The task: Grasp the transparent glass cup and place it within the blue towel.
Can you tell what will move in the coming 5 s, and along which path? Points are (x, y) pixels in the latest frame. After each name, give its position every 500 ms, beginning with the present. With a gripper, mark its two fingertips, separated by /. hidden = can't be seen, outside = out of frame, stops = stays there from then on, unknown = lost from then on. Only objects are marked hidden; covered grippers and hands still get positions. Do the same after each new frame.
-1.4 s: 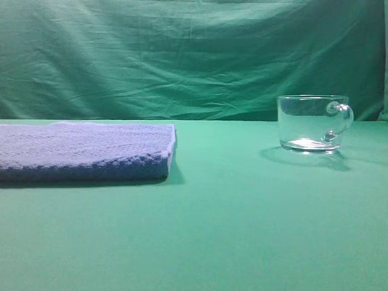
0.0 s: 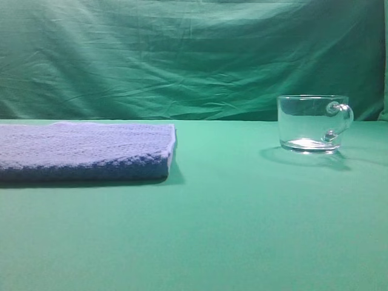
transparent glass cup: (313, 124) (313, 124) (313, 124) (313, 124) (313, 124) (313, 124) (313, 124) (306, 119) (264, 85) (166, 25) (70, 93)
black robot gripper: outside outside outside outside (376, 69)/(387, 74) (328, 77)/(378, 81) (313, 117)/(363, 118) (319, 127)/(338, 127) (304, 95)/(318, 95) outside (87, 88)/(101, 88)

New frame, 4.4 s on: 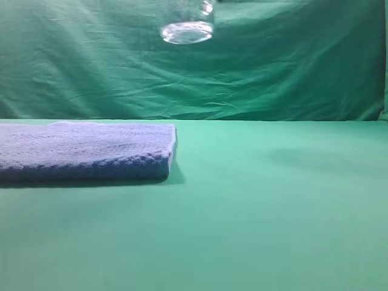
transparent glass cup: (185, 12) (89, 80) (69, 115) stops
black robot gripper: outside (87, 88)/(101, 88) (77, 116)/(106, 112) outside outside outside outside outside outside outside outside

